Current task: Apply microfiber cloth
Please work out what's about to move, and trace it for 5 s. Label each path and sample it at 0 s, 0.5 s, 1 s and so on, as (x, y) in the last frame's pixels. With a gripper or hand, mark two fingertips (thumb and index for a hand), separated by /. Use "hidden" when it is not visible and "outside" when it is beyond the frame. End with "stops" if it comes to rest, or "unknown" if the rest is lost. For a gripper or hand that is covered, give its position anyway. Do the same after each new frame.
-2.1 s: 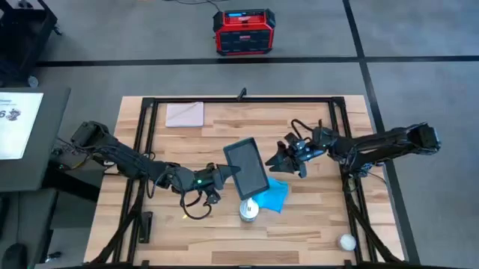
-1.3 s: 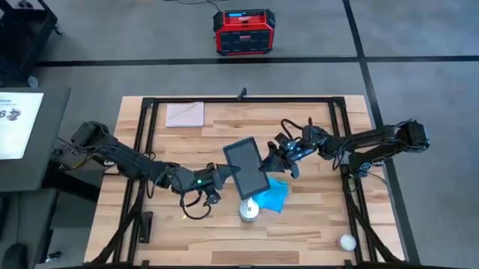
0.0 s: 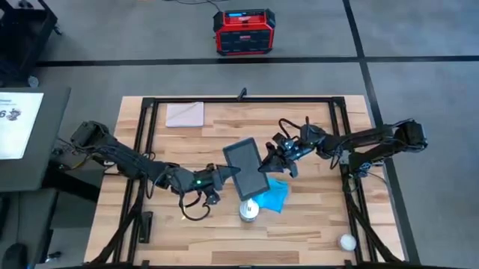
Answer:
tablet with teal case: (246, 169) (245, 167) (245, 167) (245, 164) (245, 159) (247, 153) (250, 148) (255, 145) (264, 144) (274, 143) (282, 143)
left gripper: (240, 170)/(239, 172) (240, 168)/(239, 170) (240, 169)/(238, 172) (239, 165)/(237, 170) (236, 160)/(234, 165) (233, 156)/(231, 161) (230, 151)/(228, 156) (226, 143)/(223, 150) (225, 145)/(221, 151) (224, 154)/(221, 158) (225, 169)/(223, 171)
right gripper: (257, 170)/(263, 171) (252, 169)/(257, 170) (253, 168)/(256, 169) (252, 166)/(254, 167) (253, 162)/(256, 163) (254, 156)/(257, 157) (256, 150)/(259, 151) (261, 147)/(264, 148) (270, 146)/(272, 147) (279, 146)/(281, 147) (285, 147)/(286, 148)

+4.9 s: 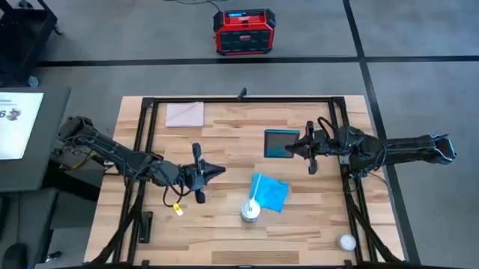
tablet with teal case: (281, 143) (282, 140) (278, 146) (281, 150) (281, 150) (278, 145) (277, 146) (277, 146) (273, 146) stops
left gripper: (225, 169)/(223, 170) (225, 171)/(223, 173) (226, 171)/(225, 173) (231, 175)/(229, 178) (235, 178)/(232, 181) (240, 179)/(236, 185) (252, 187)/(245, 199) (255, 191)/(244, 206) (256, 192)/(244, 207) (256, 194)/(244, 208) (258, 196)/(246, 210)
right gripper: (285, 147)/(287, 149) (284, 144)/(286, 146) (281, 150)/(283, 152) (284, 154)/(285, 156) (284, 153)/(286, 156) (281, 149)/(282, 151) (280, 150)/(281, 152) (280, 150)/(281, 152) (276, 151)/(278, 152) stops

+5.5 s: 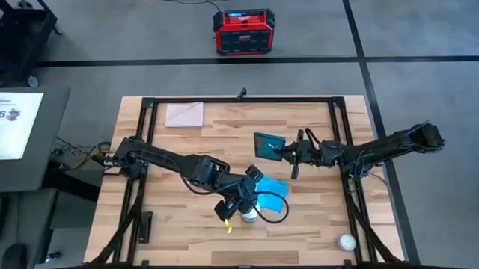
tablet with teal case: (269, 147) (272, 148) (272, 151) (272, 152) (272, 154) (270, 158) (270, 158) (270, 158) (270, 158) (270, 158) (274, 153)
left gripper: (259, 199)/(247, 211) (260, 201)/(248, 212) (260, 201)/(248, 212) (260, 201)/(248, 212) (261, 201)/(249, 212) (261, 201)/(249, 212) (263, 200)/(251, 211) (264, 197)/(252, 210) (264, 195)/(252, 208) (263, 184)/(253, 198) (265, 173)/(256, 189)
right gripper: (273, 151)/(275, 152) (275, 153)/(277, 155) (275, 155)/(277, 157) (275, 155)/(277, 158) (275, 158)/(276, 160) (274, 162)/(275, 164) (274, 161)/(275, 163) (274, 161)/(275, 163) (274, 161)/(275, 163) (274, 162)/(275, 163) (277, 157)/(279, 159)

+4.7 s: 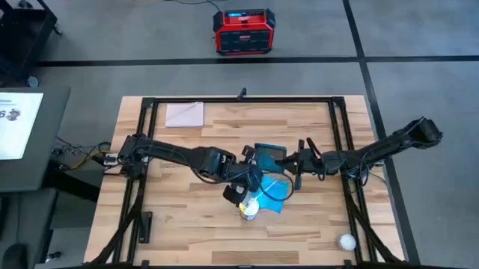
tablet with teal case: (270, 158) (276, 151) (280, 148) stops
blue microfiber cloth: (269, 193) (269, 193) (269, 193) (269, 193) (270, 193) (273, 193) (274, 190) (278, 181) (280, 168) (281, 164) (282, 161)
small metal can: (249, 208) (249, 208) (250, 209) (253, 211) (256, 211) stops
left gripper: (263, 177)/(253, 192) (266, 172)/(258, 188) (270, 177)/(262, 192) (272, 179)/(263, 194) (272, 179)/(263, 194) (274, 182)/(267, 193) (272, 185)/(271, 188) (275, 174)/(275, 177) (278, 165)/(277, 168) (278, 159)/(278, 162) (278, 154)/(278, 157)
right gripper: (274, 162)/(275, 164) (279, 155)/(281, 156) (283, 151)/(285, 154) stops

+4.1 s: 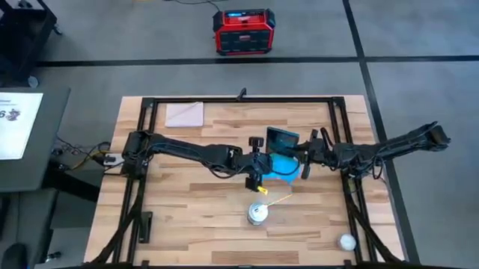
blue microfiber cloth: (281, 166) (281, 163) (282, 160) (282, 158) (285, 155) (287, 155) (288, 155) (288, 155) (285, 159) (278, 163) (270, 168)
left gripper: (278, 163)/(278, 166) (278, 158)/(278, 161) (278, 153)/(278, 156) (278, 148)/(278, 151) (279, 145)/(279, 148) (281, 146)/(281, 149) (282, 146)/(282, 149) (283, 147)/(283, 150) (279, 151)/(279, 154) (272, 154)/(272, 157) (264, 159)/(264, 162)
human hand on the left: outside outside outside (471, 197)/(465, 200) (418, 114)/(414, 120) (361, 68)/(361, 76) (316, 65)/(318, 72) (268, 68)/(270, 75) (189, 59)/(189, 64) (126, 66)/(129, 71) (41, 59)/(46, 65)

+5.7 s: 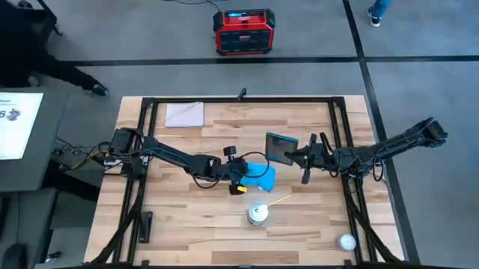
tablet with teal case: (281, 149) (281, 149) (282, 149) (283, 150) (284, 150) (294, 151) (296, 150) (298, 153) (302, 153) stops
blue microfiber cloth: (257, 176) (247, 182) (242, 183) (238, 185) (234, 186) stops
left gripper: (251, 168)/(251, 171) (237, 178)/(237, 182) (235, 176)/(235, 183) (234, 173)/(234, 184) (233, 171)/(232, 185) (218, 162)/(218, 175) (210, 161)/(210, 173) (210, 161)/(209, 172) (209, 161)/(207, 172) (205, 162)/(202, 173) (204, 166)/(200, 176)
right gripper: (284, 153)/(286, 155) (284, 153)/(286, 155) (285, 153)/(287, 156) (286, 154)/(287, 156) (287, 154)/(288, 156) (296, 155)/(298, 156) (299, 154)/(301, 156) (301, 156)/(303, 158) (305, 156)/(306, 158) stops

